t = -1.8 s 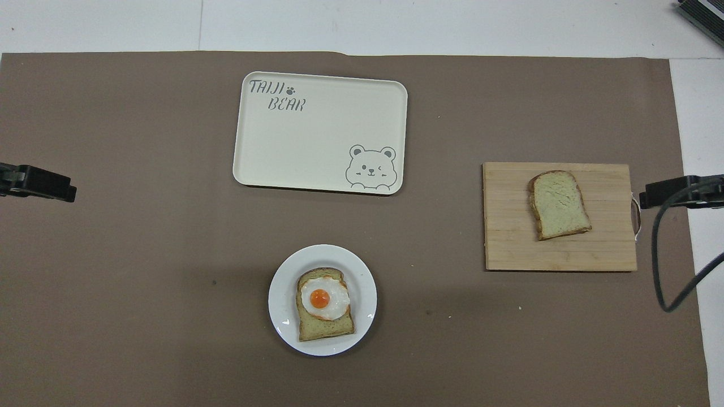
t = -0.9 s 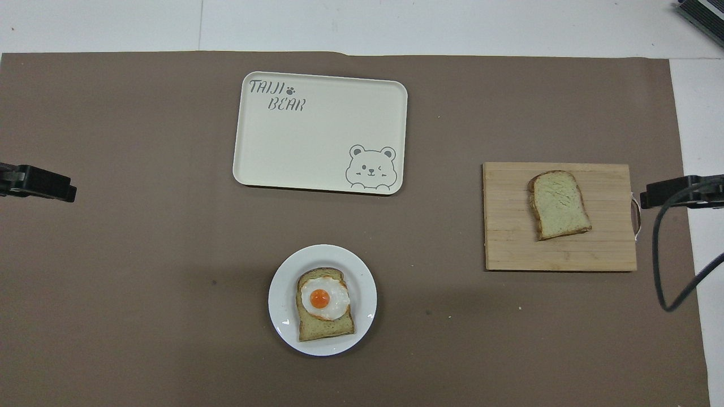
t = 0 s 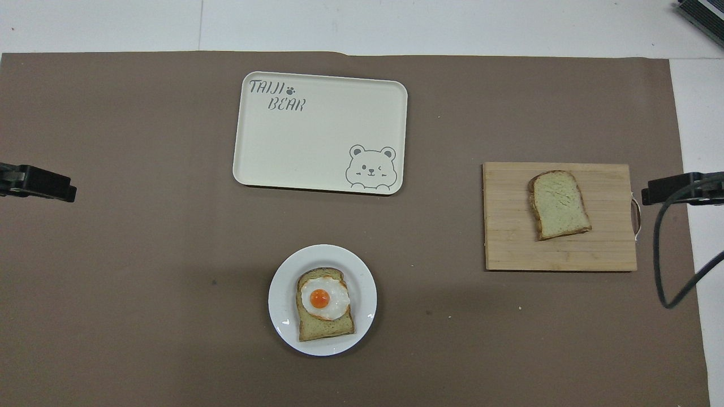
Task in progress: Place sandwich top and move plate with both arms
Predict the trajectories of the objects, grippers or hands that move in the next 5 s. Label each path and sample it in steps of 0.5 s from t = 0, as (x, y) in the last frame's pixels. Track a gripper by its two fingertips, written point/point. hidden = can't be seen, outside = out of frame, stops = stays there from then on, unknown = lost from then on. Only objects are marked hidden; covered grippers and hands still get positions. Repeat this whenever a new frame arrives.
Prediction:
robot's right gripper: (715, 196)/(647, 196) (716, 198)/(648, 198) (719, 200)/(653, 199) outside/(667, 197) (694, 187)/(635, 186) (657, 174)/(606, 177) (628, 176)/(582, 178) (606, 179)/(566, 178) (604, 190)/(566, 190) (583, 197)/(566, 197) (578, 197)/(571, 197)

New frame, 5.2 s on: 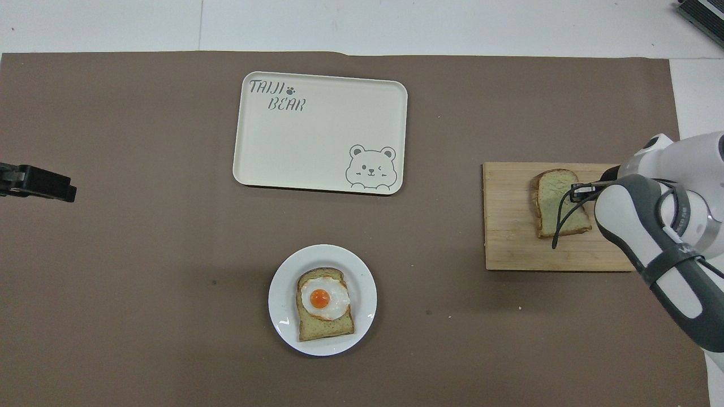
plain bread slice: (562, 203) (561, 203) (561, 203) (556, 206) (500, 227) (396, 252) (323, 281) (321, 294) stops
robot's right gripper: (577, 197)/(574, 197) (577, 197)/(574, 197) (577, 197)/(574, 197) (585, 197)/(581, 197) (528, 216)/(525, 216) (424, 241)/(420, 241) (336, 280)/(332, 280) (341, 289)/(337, 289) (345, 287)/(342, 287) (363, 278)/(335, 279) (447, 215)/(402, 214)

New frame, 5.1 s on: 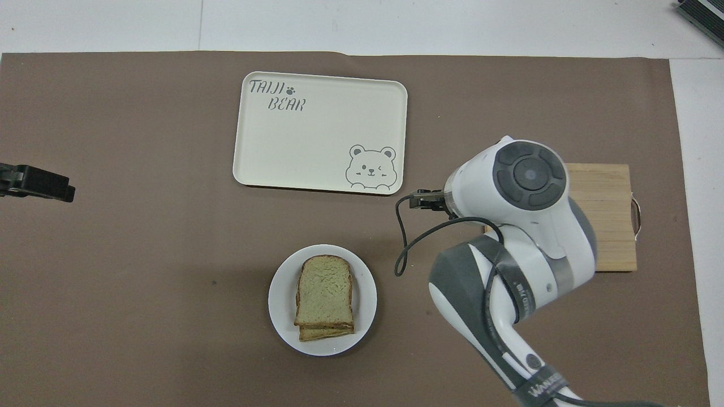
plain bread slice: (325, 292) (325, 292) (325, 292) (325, 292) (325, 292) (325, 292) (325, 292) (325, 292) (327, 292) (331, 294) (338, 317)
robot's left gripper: (66, 194)/(2, 189) (66, 194)/(2, 189) (66, 194)/(2, 189) (78, 192)/(14, 185) (146, 202)/(97, 198) (200, 227)/(167, 222) (250, 268)/(223, 261) (288, 300)/(265, 292) (288, 308)/(272, 302) (298, 314)/(287, 310) (299, 309)/(296, 308)
robot's right gripper: (462, 209)/(416, 207) (522, 182)/(468, 177) (579, 177)/(519, 166) (673, 178)/(605, 162) outside/(656, 181) (714, 202)/(646, 193) (718, 203)/(651, 193) stops

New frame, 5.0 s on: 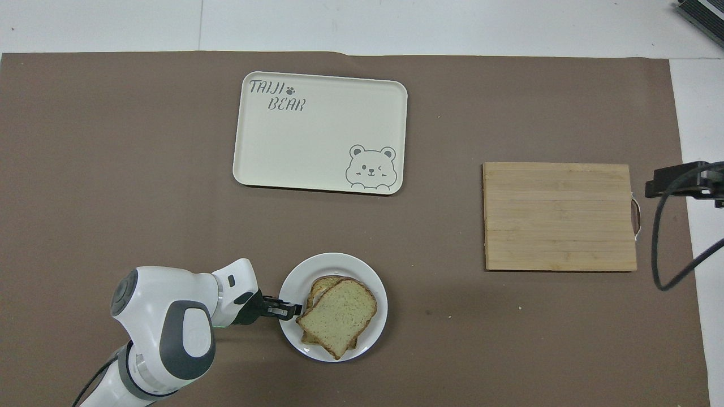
plain bread slice: (338, 318) (329, 297) (315, 266) (315, 216) (313, 157) (322, 120) (323, 115) (331, 115) stops
white round plate: (333, 308) (320, 289) (304, 260) (305, 211) (304, 155) (313, 121) (315, 116) (324, 117) stops
bread slice with fried egg: (333, 312) (316, 294) (301, 265) (305, 218) (308, 161) (317, 128) (319, 123) (328, 124) stops
robot's left gripper: (299, 309)/(296, 308) (286, 288)/(284, 288) (269, 262)/(267, 262) (267, 222)/(265, 223) (266, 174)/(264, 175) (277, 135)/(275, 137) (281, 127)/(279, 129) (278, 122)/(265, 134) (222, 122)/(194, 137) (154, 146)/(108, 145) (95, 157)/(36, 152)

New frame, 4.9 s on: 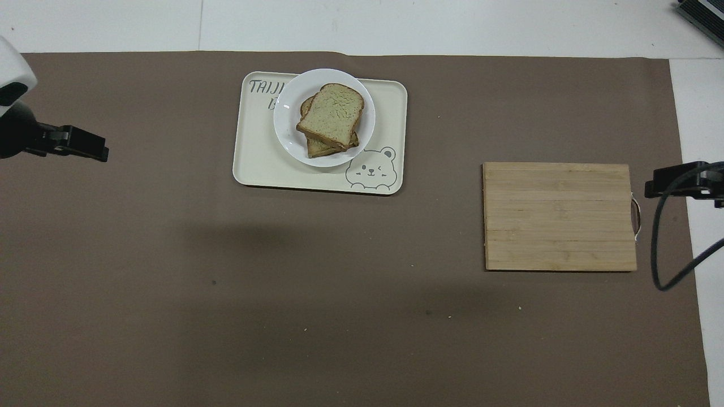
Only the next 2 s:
robot's left gripper: (109, 151)/(54, 147) (73, 181)/(10, 175) (68, 184)/(5, 179) (63, 184)/outside (55, 185)/outside

